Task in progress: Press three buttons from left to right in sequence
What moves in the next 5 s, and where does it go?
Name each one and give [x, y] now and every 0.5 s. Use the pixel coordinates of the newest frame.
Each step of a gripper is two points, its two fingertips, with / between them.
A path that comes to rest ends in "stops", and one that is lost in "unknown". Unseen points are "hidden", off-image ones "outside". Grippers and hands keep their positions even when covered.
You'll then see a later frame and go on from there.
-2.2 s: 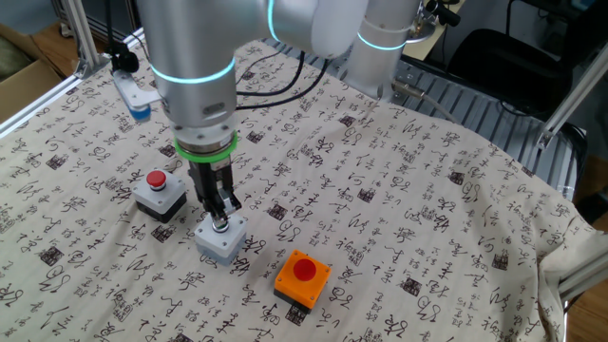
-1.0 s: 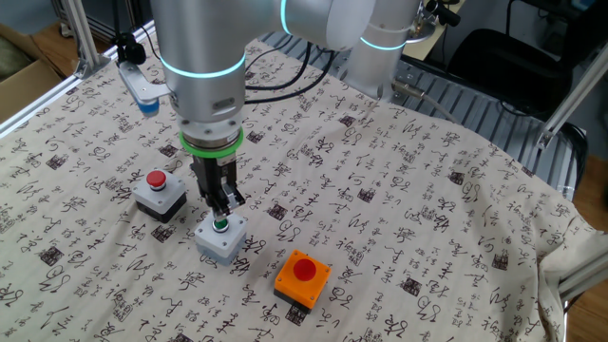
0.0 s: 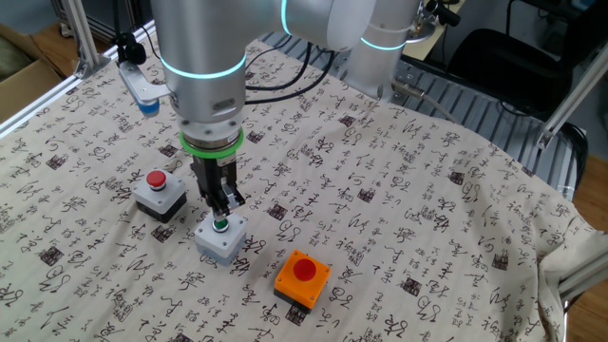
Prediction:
gripper: [221, 218]/[221, 218] [220, 219]/[220, 219] [220, 219]/[220, 219] [221, 218]/[221, 218] [220, 219]/[220, 219] [221, 219]/[221, 219] [230, 224]/[230, 224] [245, 232]/[245, 232] [261, 239]/[261, 239] [275, 245]/[275, 245] [281, 249]/[281, 249]

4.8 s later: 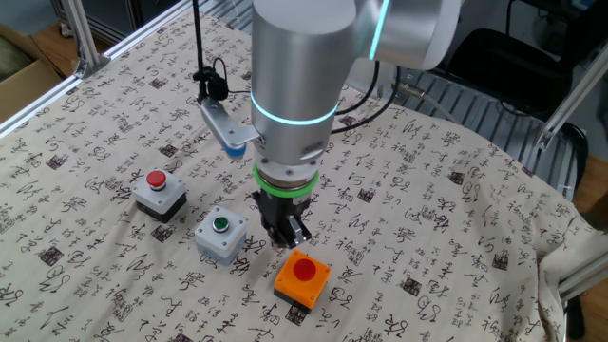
gripper: [280, 248]/[280, 248] [282, 248]/[282, 248] [281, 249]/[281, 249] [281, 249]/[281, 249] [281, 249]/[281, 249] [282, 248]/[282, 248] [282, 249]/[282, 249] [288, 255]/[288, 255] [298, 261]/[298, 261] [303, 264]/[303, 264] [307, 269]/[307, 269]

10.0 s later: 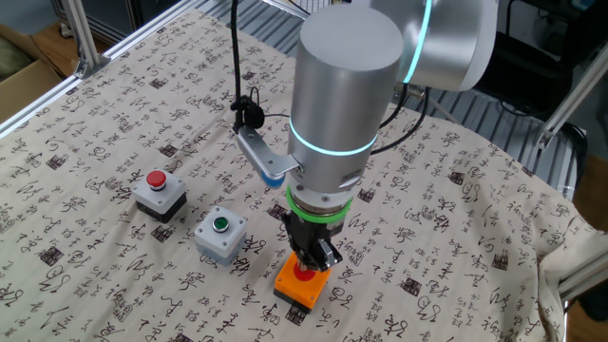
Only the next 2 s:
gripper: [306, 266]/[306, 266] [301, 255]/[301, 255] [288, 238]/[288, 238] [279, 237]/[279, 237] [278, 235]/[278, 235]

